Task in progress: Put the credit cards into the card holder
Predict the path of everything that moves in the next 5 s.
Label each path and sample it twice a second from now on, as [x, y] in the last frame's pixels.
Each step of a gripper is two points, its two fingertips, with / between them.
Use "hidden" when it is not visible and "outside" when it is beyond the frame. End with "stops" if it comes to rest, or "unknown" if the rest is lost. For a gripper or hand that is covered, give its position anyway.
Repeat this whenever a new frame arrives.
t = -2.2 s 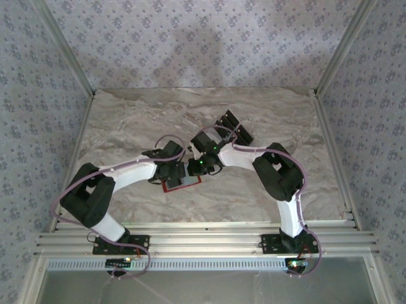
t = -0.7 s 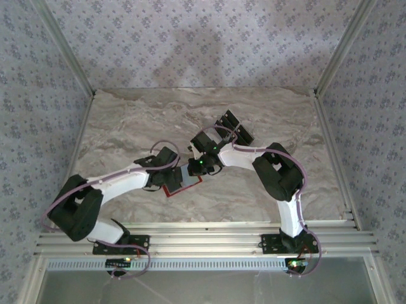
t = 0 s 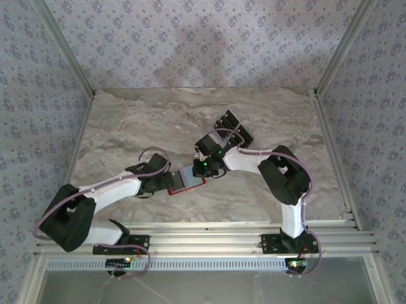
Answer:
robot's left gripper: [145, 187]/[166, 181] [147, 176]/[168, 171] [145, 175]/[167, 170] [145, 175]/[167, 170] [146, 175]/[167, 170] [146, 175]/[167, 170] [146, 175]/[167, 170] [144, 175]/[165, 168] [135, 174]/[156, 165] [139, 175]/[160, 167] [157, 176]/[179, 173]
robot's right gripper: [195, 174]/[196, 174] [191, 169]/[198, 169] [198, 182]/[206, 181] [197, 182]/[205, 182] [196, 182]/[203, 182] [194, 180]/[200, 180] [191, 180]/[198, 180] [176, 176]/[183, 176] [170, 180]/[177, 180] [174, 174]/[181, 174] [217, 147]/[225, 147]

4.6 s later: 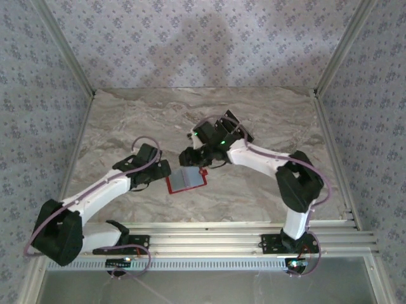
robot's left gripper: [143, 176]/[164, 169] [158, 177]/[180, 174] [154, 181]/[176, 178] stops
robot's right gripper: [181, 164]/[188, 164] [222, 145]/[230, 144] [228, 144]/[236, 143] [228, 141]/[236, 140] [230, 144]/[237, 141] [230, 146]/[236, 143] [231, 144]/[238, 141] [233, 145]/[239, 142] [232, 146]/[236, 144] stops

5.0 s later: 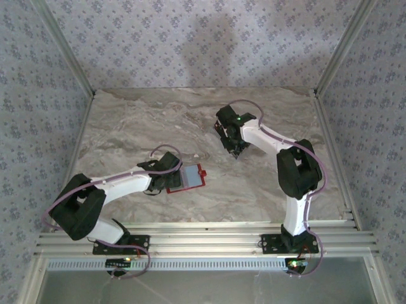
black credit card: [230, 144] [230, 143] [227, 142] [220, 141] [201, 161] [191, 168] [186, 172] [184, 174] [183, 175] stops
robot's left gripper: [151, 182]/[173, 179] [151, 182]/[173, 179] [151, 181]/[173, 178] [150, 176]/[173, 174] [147, 184]/[169, 181] [146, 185]/[168, 182] stops
robot's right gripper: [233, 147]/[237, 146] [235, 145]/[236, 145] [233, 144]/[234, 144] [223, 139]/[223, 139] [203, 164]/[203, 164] [194, 168]/[194, 168] [190, 170]/[190, 170] [189, 173]/[189, 173] [188, 174]/[188, 174] stops

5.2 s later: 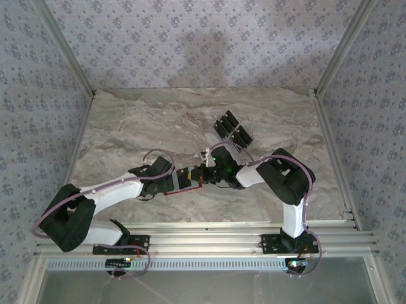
black credit card: [184, 179] [184, 179] [183, 179] [181, 180] [179, 180] [176, 181] [175, 181] [173, 181] stops
robot's left gripper: [145, 187]/[166, 183] [145, 186]/[166, 183] [145, 186]/[166, 183] [145, 187]/[166, 183] [135, 188]/[157, 182] [135, 193]/[156, 186] stops
robot's right gripper: [189, 177]/[189, 177] [190, 178]/[190, 178] [188, 178]/[188, 178] [185, 178]/[185, 178] [184, 179]/[184, 179] [181, 179]/[181, 179] [176, 180]/[179, 181] [184, 180]/[188, 181] [184, 176]/[184, 176] [181, 179]/[181, 179] [177, 179]/[178, 179]

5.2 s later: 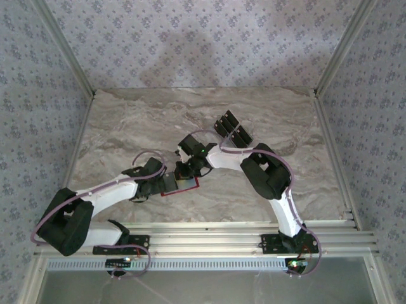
red card holder: [179, 181] [179, 182] [186, 182] [189, 182] [189, 182] [189, 182] [188, 182] stops
black credit card: [170, 182] [170, 182] [177, 182] stops
robot's left gripper: [137, 192]/[158, 186] [137, 192]/[158, 186] [137, 190]/[159, 185] [143, 184]/[164, 179] [144, 185]/[164, 181] [143, 189]/[164, 185] [144, 189]/[165, 186] [145, 190]/[166, 186] [137, 187]/[159, 182] [139, 181]/[161, 176] [145, 181]/[167, 177]
robot's right gripper: [177, 179]/[177, 179] [180, 180]/[180, 179] [192, 180]/[192, 180] [189, 179]/[189, 179] [186, 181]/[187, 181] [190, 184]/[190, 184] [187, 186]/[187, 186] [185, 186]/[185, 186] [184, 185]/[184, 185] [188, 177]/[193, 176] [198, 179]/[204, 177]

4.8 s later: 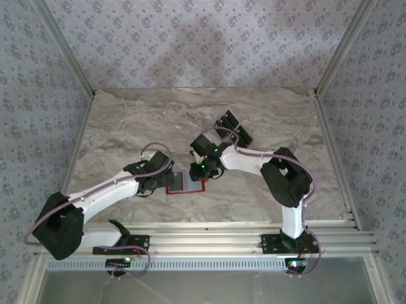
red card holder: [185, 182] [187, 181] [187, 181] [186, 181] [187, 180] [193, 178] [197, 178] stops
robot's left gripper: [143, 181]/[166, 176] [154, 179]/[176, 174] [164, 179]/[184, 174] [167, 180]/[186, 175] [170, 177]/[188, 172] [180, 172]/[198, 168] [187, 172]/[206, 169] [191, 167]/[209, 164] [196, 172]/[215, 168] [195, 165]/[214, 162] [174, 172]/[196, 171]
robot's right gripper: [194, 178]/[198, 177] [201, 178]/[210, 176] [201, 182]/[213, 177] [209, 178]/[210, 177] [209, 177]/[209, 177] [208, 176]/[208, 176] [209, 176]/[212, 176] [211, 172]/[218, 173] [220, 172]/[229, 173] stops

